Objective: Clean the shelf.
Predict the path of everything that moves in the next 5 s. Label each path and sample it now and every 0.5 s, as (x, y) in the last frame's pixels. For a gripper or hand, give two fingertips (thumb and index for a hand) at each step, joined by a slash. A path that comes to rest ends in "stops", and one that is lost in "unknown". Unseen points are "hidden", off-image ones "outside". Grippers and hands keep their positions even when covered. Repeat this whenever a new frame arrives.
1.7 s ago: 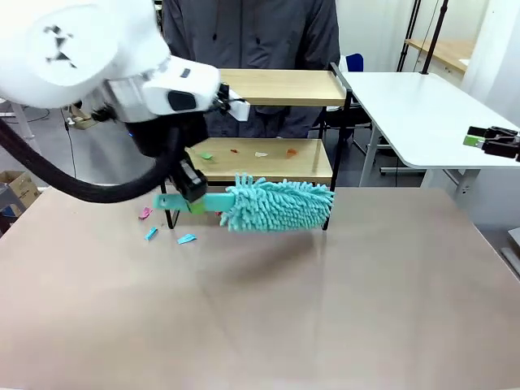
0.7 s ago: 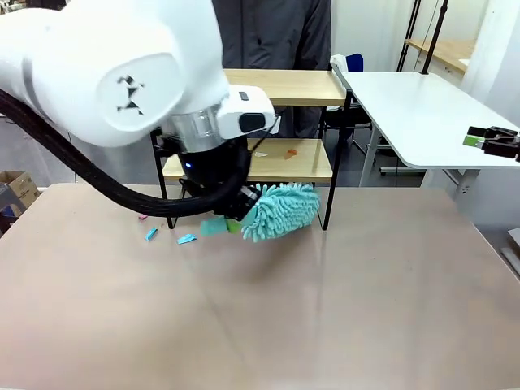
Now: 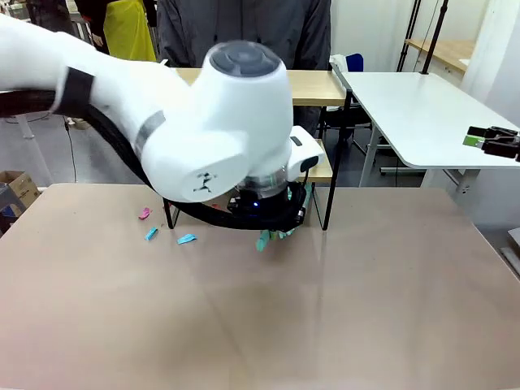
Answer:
teal microfiber duster: (285, 211) (289, 214) (293, 216) (297, 218) (253, 221) (199, 222) (194, 220) (194, 212) (214, 219) (198, 229) (132, 226)
light blue paper scrap: (186, 239) (186, 239) (186, 239) (186, 239) (186, 239) hidden hidden (161, 242) hidden hidden hidden
red paper scrap: (217, 209) (217, 209) (217, 209) (217, 209) hidden hidden hidden hidden hidden (183, 221) hidden
robot's left gripper: (272, 235)/(267, 234) (295, 240)/(289, 239) (305, 244)/(300, 244) (306, 249)/(300, 249) (262, 256)/(257, 255) (186, 256)/(180, 256) (162, 255)/(157, 253) (178, 243)/(172, 242) (190, 245)/(185, 243) (151, 251)/(147, 248) (60, 220)/(59, 215)

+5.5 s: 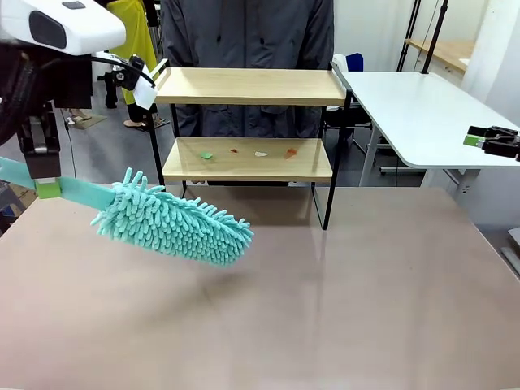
teal microfiber duster: (124, 210) (120, 213) (120, 214) (120, 214) (120, 214) (120, 214) (127, 211) (135, 207) (201, 174) (256, 158) (281, 154)
human hand on the right: outside outside outside (263, 121)/(262, 128) (257, 134)/(255, 143) (257, 137)/(253, 146) (256, 136)/(253, 146) (256, 136)/(253, 146) (259, 126)/(258, 133) outside outside
robot's left gripper: (50, 194)/(50, 189) (45, 197)/(45, 191) (45, 197)/(45, 191) (45, 197)/(45, 191) (45, 197)/(45, 191) (45, 197)/(45, 191) (45, 197)/(45, 191) (58, 195)/(57, 189) (141, 178)/(137, 175) (235, 172)/(226, 172) (258, 170)/(248, 171)

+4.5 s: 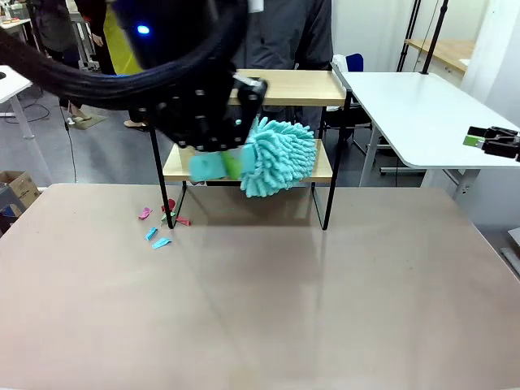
teal microfiber duster: (256, 158) (281, 154) (307, 150) (316, 151) (314, 156) (314, 161) (309, 161) (275, 153) (223, 154) (179, 149) (188, 143)
green paper scrap: hidden hidden (206, 155) (206, 155) (206, 155) (206, 155) (206, 155) (206, 155) hidden (177, 215) (177, 215)
tiny dark red paper scrap: hidden hidden (234, 151) (234, 151) (234, 151) (234, 151) (234, 151) (234, 151) hidden (153, 209) (153, 209)
orange paper scrap: hidden hidden hidden hidden (291, 153) hidden hidden hidden hidden (157, 202) (158, 203)
robot's left gripper: (235, 172)/(226, 172) (258, 170)/(248, 171) (321, 181)/(312, 182) (336, 185)/(328, 186) (343, 193)/(336, 194) (340, 205)/(334, 205) (336, 205)/(329, 205) (285, 193)/(279, 193) (214, 195)/(208, 194) (148, 186)/(142, 184) (160, 183)/(154, 181)

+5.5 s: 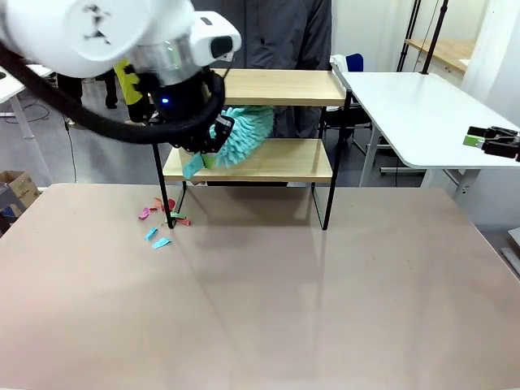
teal microfiber duster: (231, 140) (218, 169) (197, 195) (164, 215) (131, 236) (124, 240) (126, 238) (157, 221) (210, 211) (240, 214) (244, 216)
robot's left gripper: (209, 164)/(203, 163) (195, 188)/(191, 186) (106, 204)/(104, 202) (28, 221)/(28, 217) (27, 222)/(28, 218) (27, 222)/(28, 218) (28, 222)/(28, 218) (63, 213)/(63, 209) (135, 216)/(135, 211) (158, 226)/(159, 221) (158, 227)/(158, 222)
robot's right gripper: (469, 132)/(466, 139) (469, 132)/(466, 139) (469, 132)/(466, 140) (469, 132)/(466, 140) (469, 132)/(466, 140) (469, 132)/(466, 140) (469, 132)/(466, 140) (474, 91)/(484, 98) (456, 95)/(484, 99) (413, 132)/(431, 138) (410, 139)/(430, 146)

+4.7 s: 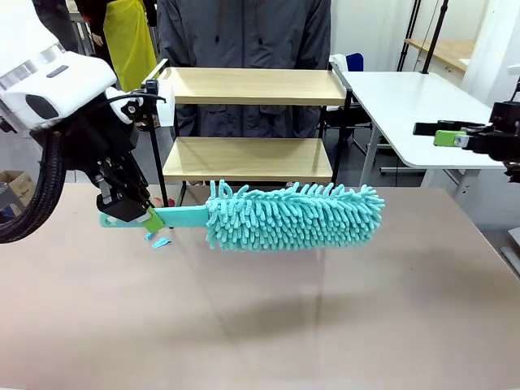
teal microfiber duster: (245, 216) (244, 217) (244, 217) (244, 217) (243, 217) (239, 218) (237, 221) (236, 223) stops
robot's left gripper: (158, 227)/(158, 222) (158, 227)/(158, 222) (158, 227)/(158, 222) (158, 227)/(158, 222) (158, 227)/(158, 222) (154, 227)/(154, 222) (153, 227)/(154, 222) (153, 227)/(153, 222) (151, 231)/(152, 215) (123, 189)/(127, 168) (3, 185)/(26, 161)
robot's right gripper: (416, 130)/(435, 137) (395, 168)/(412, 180) (383, 194)/(397, 211) (360, 190)/(373, 209) (335, 197)/(354, 218) (319, 209)/(336, 228) (314, 220)/(322, 232) (316, 226)/(319, 231) stops

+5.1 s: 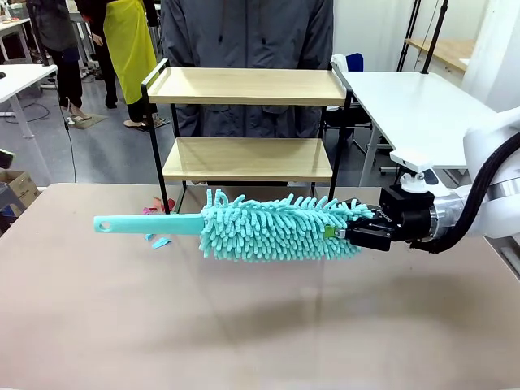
teal microfiber duster: (237, 226) (252, 181) (307, 90) (374, 58) (435, 74) (469, 105) (465, 139) stops
robot's right gripper: (317, 227)/(320, 231) (323, 204)/(326, 208) (369, 83)/(369, 86) (451, 41)/(446, 42) (511, 59)/(505, 60) (512, 122)/(505, 123) (500, 149)/(494, 150) (500, 149)/(494, 150) (500, 149)/(494, 150) (503, 149)/(490, 150) (507, 149)/(487, 150)

